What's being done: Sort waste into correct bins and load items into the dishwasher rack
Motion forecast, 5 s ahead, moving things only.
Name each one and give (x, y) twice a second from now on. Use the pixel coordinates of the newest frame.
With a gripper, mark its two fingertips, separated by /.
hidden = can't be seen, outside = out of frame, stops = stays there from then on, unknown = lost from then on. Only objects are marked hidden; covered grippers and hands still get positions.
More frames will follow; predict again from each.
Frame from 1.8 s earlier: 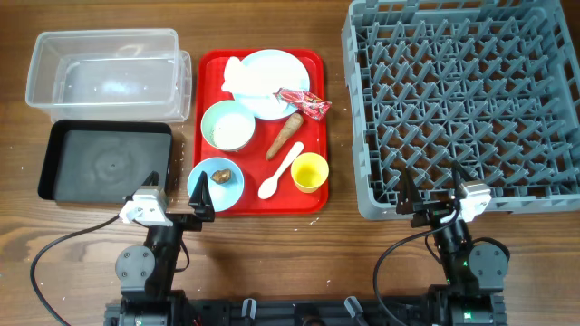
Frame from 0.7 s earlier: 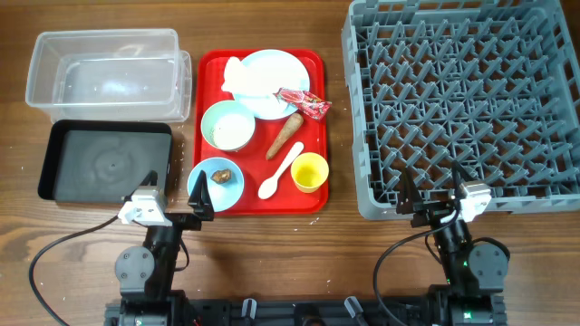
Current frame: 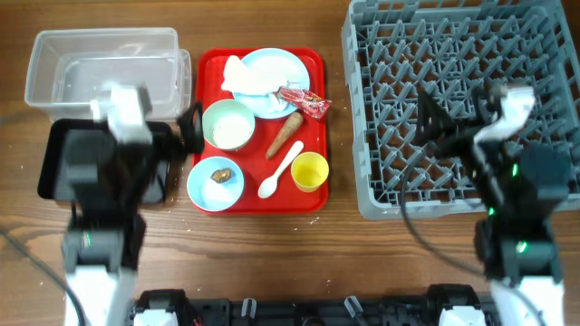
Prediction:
crumpled white napkin: (250, 79) (250, 79) hidden hidden hidden (210, 45) (157, 68) (138, 89) stops
red wrapper: (304, 102) (304, 102) (304, 108) (307, 115) (320, 128) (327, 130) (327, 130) (327, 130) (328, 131) (329, 131) (324, 132)
robot's left gripper: (149, 100)/(199, 101) (237, 68)/(275, 73) (273, 84)/(308, 97) (285, 93)/(295, 96) (303, 88)/(303, 88) (204, 16)/(204, 16) (135, 47)/(178, 34) (246, 72)/(283, 72) (305, 121)/(331, 113) (306, 123)/(325, 115) (315, 125)/(316, 124)
robot's right gripper: (420, 89)/(471, 85) (403, 68)/(449, 70) (404, 71)/(450, 74) (405, 73)/(450, 76) stops

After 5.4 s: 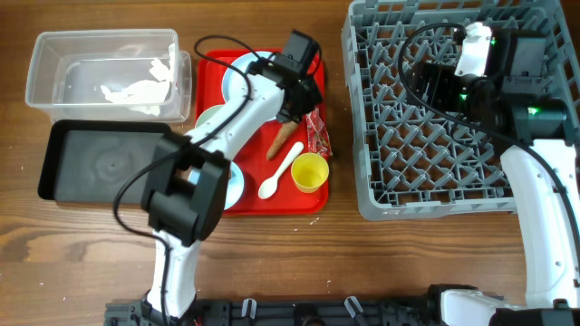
red wrapper: (317, 133) (317, 133) (317, 133) (317, 132) hidden hidden hidden (134, 84) stops
green bowl: (222, 130) (222, 130) (222, 130) (222, 130) (222, 130) (222, 130) (222, 130) (222, 130) (221, 132) (203, 131) (161, 123)
white rice: hidden (226, 136) (226, 136) (226, 136) (226, 136) (226, 136) (226, 136) (226, 136) (225, 138) (208, 143) (168, 151)
robot's left gripper: (310, 107)/(310, 106) (308, 123)/(340, 117) (315, 132)/(335, 131) (322, 132)/(328, 131) (326, 117)/(326, 117) (140, 51)/(147, 45) (199, 102)/(231, 84) (232, 129)/(258, 127) (243, 139)/(250, 139) (250, 115)/(250, 115) (152, 109)/(152, 109)

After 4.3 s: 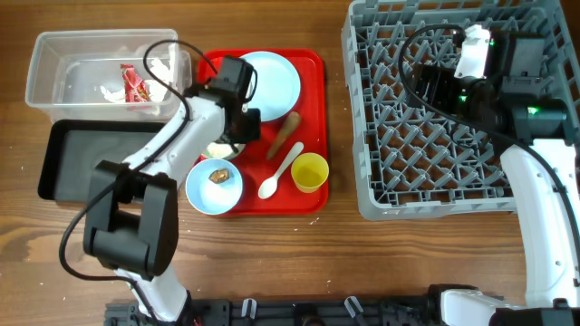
green bowl: (220, 134) (178, 126) (136, 118) (102, 112) (102, 112) (104, 133) (145, 115) hidden hidden hidden (218, 129)
white rice: (224, 140) (184, 148) (144, 156) (112, 163) stops
robot's left gripper: (246, 135)/(247, 135) (196, 112)/(196, 112) (117, 107)/(117, 107) (90, 93)/(90, 93) (88, 91)/(88, 91) (94, 128)/(95, 128) (106, 89)/(106, 89) (252, 116)/(252, 116) (236, 127)/(245, 127) (240, 156)/(254, 153) (243, 173)/(253, 172)

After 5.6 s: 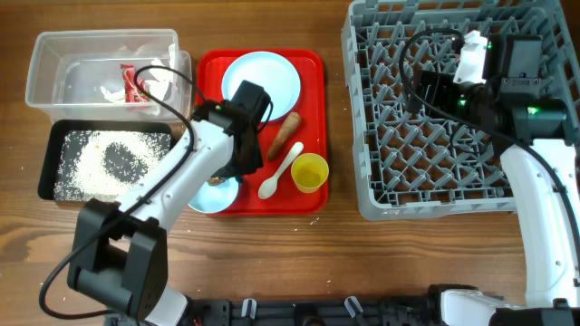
blue bowl: (211, 187) (218, 184) (239, 175) (221, 146) (138, 139) (127, 127) (107, 129) (128, 124) (200, 163) (227, 172) (230, 175)
brown food scrap: (216, 177) hidden hidden (213, 145) (134, 147) hidden (111, 151) (87, 177) stops
robot's left gripper: (231, 170)/(243, 168) (232, 182)/(238, 181) (251, 175)/(251, 175) (239, 127)/(239, 127) (134, 122)/(134, 122) (112, 116)/(112, 116) (88, 119)/(88, 119) (102, 114)/(102, 114) (215, 150)/(215, 150) (252, 172)/(252, 172) (238, 173)/(277, 176)

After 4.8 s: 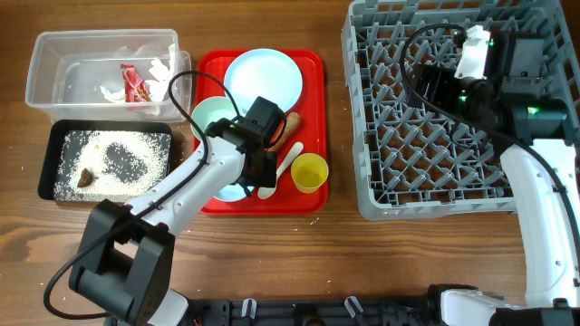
robot's left gripper: (244, 176)/(269, 178) (251, 146)/(293, 148) (260, 127)/(301, 129) (260, 127)/(301, 129) (260, 127)/(301, 129) (260, 127)/(301, 129) (260, 127)/(301, 129) (260, 126)/(302, 128) (266, 131)/(302, 137) (284, 138)/(285, 138) (94, 151)/(95, 149)
robot's right gripper: (405, 80)/(450, 86) (405, 80)/(450, 86) (405, 80)/(450, 86) (404, 82)/(449, 88) (396, 77)/(439, 83) (380, 82)/(420, 87) stops

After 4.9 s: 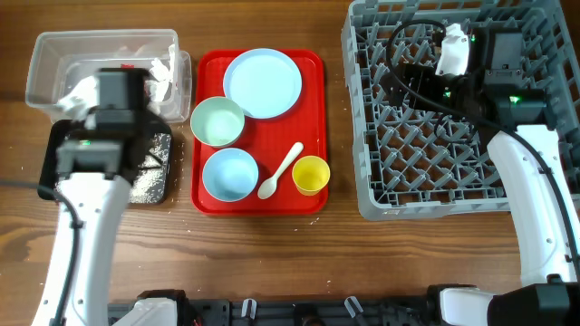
yellow cup: (311, 175) (311, 175) (311, 165) (312, 155) (308, 133) (300, 103) (309, 100) (309, 95) (343, 114) (387, 141) (405, 171)
robot's left gripper: (137, 123)/(139, 122) (105, 178)/(109, 158) (276, 134)/(306, 143) (297, 164)/(297, 165) (290, 129)/(290, 129) (289, 99)/(289, 99) (304, 106)/(304, 106) (300, 96)/(300, 96) (299, 96)/(301, 97) (249, 109)/(261, 106) (236, 109)/(249, 105)
robot's right gripper: (382, 81)/(423, 86) (382, 81)/(423, 87) (382, 80)/(423, 85) (382, 82)/(422, 88) (370, 81)/(406, 81) (350, 102)/(352, 75) (316, 106)/(308, 82) (313, 105)/(307, 88) (360, 78)/(358, 67) (411, 109)/(439, 113) (392, 165)/(422, 168)

